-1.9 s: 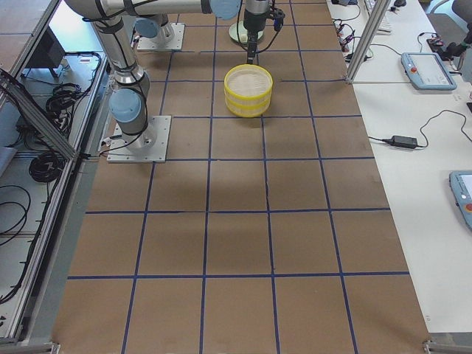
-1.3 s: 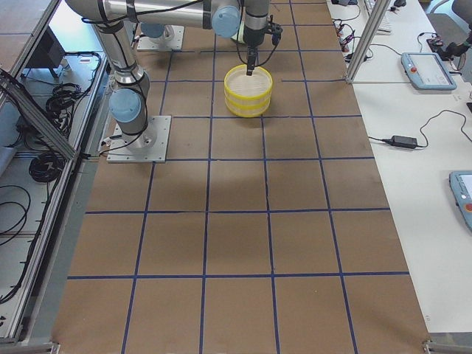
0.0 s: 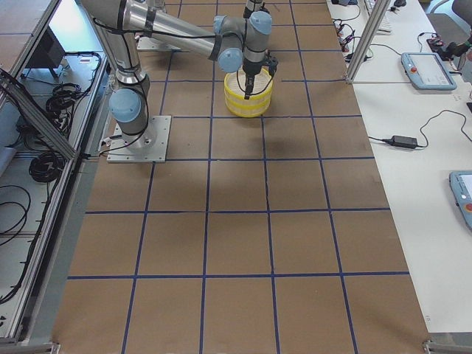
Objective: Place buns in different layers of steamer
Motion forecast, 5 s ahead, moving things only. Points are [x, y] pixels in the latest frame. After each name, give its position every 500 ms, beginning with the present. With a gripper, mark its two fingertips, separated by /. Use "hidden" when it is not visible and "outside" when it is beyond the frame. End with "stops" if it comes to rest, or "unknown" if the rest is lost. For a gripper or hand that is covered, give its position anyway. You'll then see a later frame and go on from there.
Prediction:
robot's left gripper: [242, 33]/[243, 40] [243, 31]/[244, 39] [243, 31]/[244, 38] [242, 32]/[243, 38] [241, 34]/[241, 35] [242, 25]/[242, 26] [245, 30]/[245, 30] [247, 62]/[247, 62] [246, 76]/[248, 78] [250, 61]/[257, 68] [260, 38]/[265, 47]
robot's right gripper: [247, 86]/[247, 99] [246, 93]/[246, 100] [247, 96]/[246, 102] [247, 100]/[247, 101] [248, 99]/[248, 100] [250, 94]/[250, 96] [251, 103]/[251, 104] [250, 109]/[250, 110] [251, 109]/[251, 111] [249, 108]/[249, 109] [248, 100]/[248, 101]

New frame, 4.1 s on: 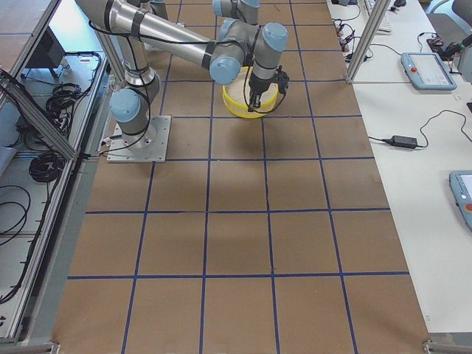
yellow steamer layer: [250, 93] [250, 88] [249, 83] [249, 78] [248, 82] stops
robot's left gripper: [246, 75]/[249, 78] [252, 58]/[259, 65] [260, 35]/[265, 44] [256, 21]/[258, 30] [251, 22]/[252, 30] [250, 27]/[251, 34] [251, 30]/[251, 33] [251, 30]/[251, 31] [252, 29]/[252, 31] [253, 28]/[253, 29] [254, 15]/[255, 16]
robot's right gripper: [250, 109]/[251, 111] [248, 107]/[248, 108] [248, 99]/[248, 100] [249, 95]/[249, 96] [248, 98]/[248, 99] stops

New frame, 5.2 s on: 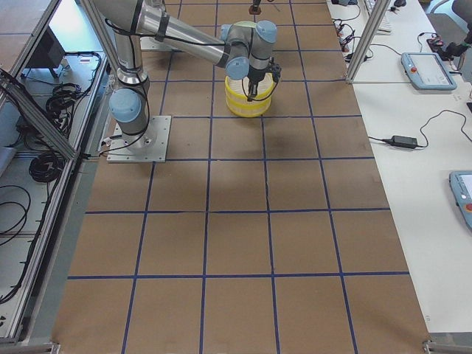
brown bun: [254, 10] [251, 12] [248, 13] [246, 28] [244, 50] [242, 63] [241, 71] [239, 79] stops
robot's left gripper: [253, 9]/[253, 10] [247, 7]/[247, 8] [246, 10]/[246, 11] [246, 22]/[246, 23] [245, 49]/[245, 49] [244, 60]/[247, 62] [245, 47]/[251, 54] [250, 23]/[255, 32] outside/[254, 3] outside outside
robot's right gripper: [249, 99]/[250, 100] [249, 100]/[249, 101] [248, 99]/[248, 103] [251, 84]/[252, 98] [252, 69]/[252, 83] [251, 62]/[251, 76] [252, 56]/[252, 70] [254, 54]/[254, 68] stops

